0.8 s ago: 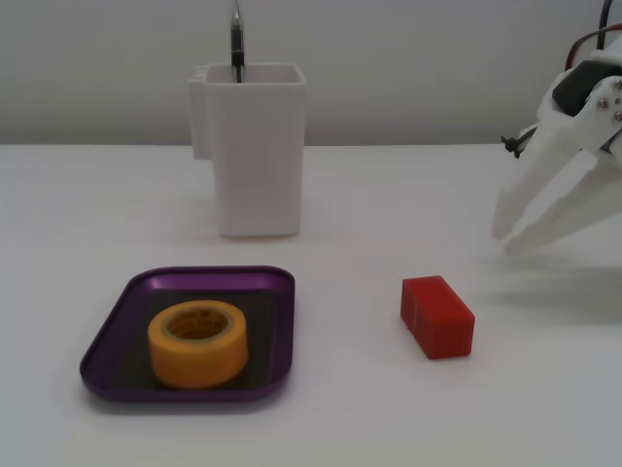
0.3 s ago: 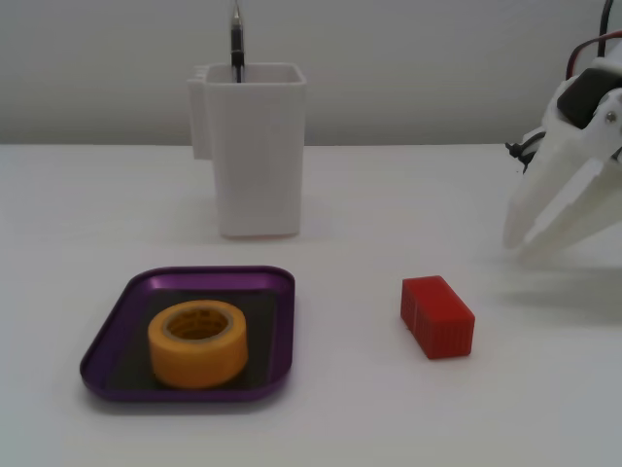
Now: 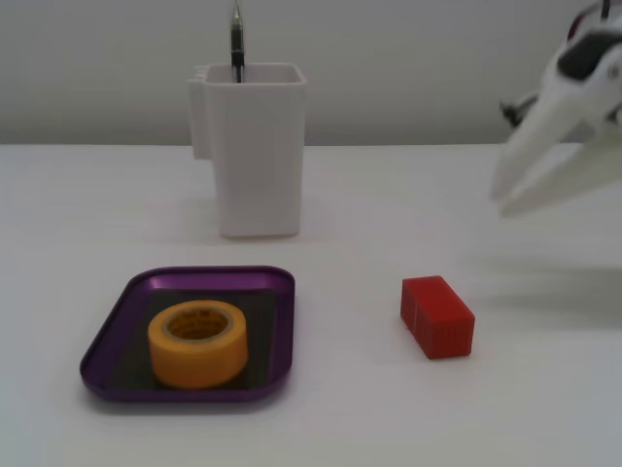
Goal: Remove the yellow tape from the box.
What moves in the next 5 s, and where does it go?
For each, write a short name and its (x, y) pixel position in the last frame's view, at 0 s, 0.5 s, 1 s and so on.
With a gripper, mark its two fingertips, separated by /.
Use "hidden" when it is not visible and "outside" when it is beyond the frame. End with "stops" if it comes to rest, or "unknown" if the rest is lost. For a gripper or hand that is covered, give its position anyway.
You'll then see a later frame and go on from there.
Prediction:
yellow tape roll: (198, 343) (198, 343) (198, 343) (204, 336) (201, 290) (192, 128) (294, 109) (377, 177) (410, 223) (410, 244) (409, 248)
white robot gripper: (495, 197)/(503, 213) (485, 197)/(501, 206) (276, 274)/(339, 273) (247, 299)/(294, 304) (218, 279)/(252, 295) (212, 118)/(246, 154) (307, 99)/(339, 130) (388, 171)/(415, 193) (420, 219)/(448, 236) (414, 190)/(458, 197) (451, 211)/(497, 222)

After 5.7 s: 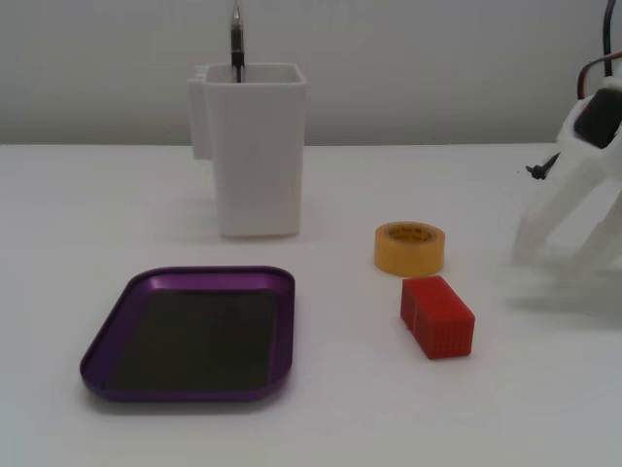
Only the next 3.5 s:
white robot gripper: (520, 263)/(563, 285) (547, 270)/(563, 285) stops

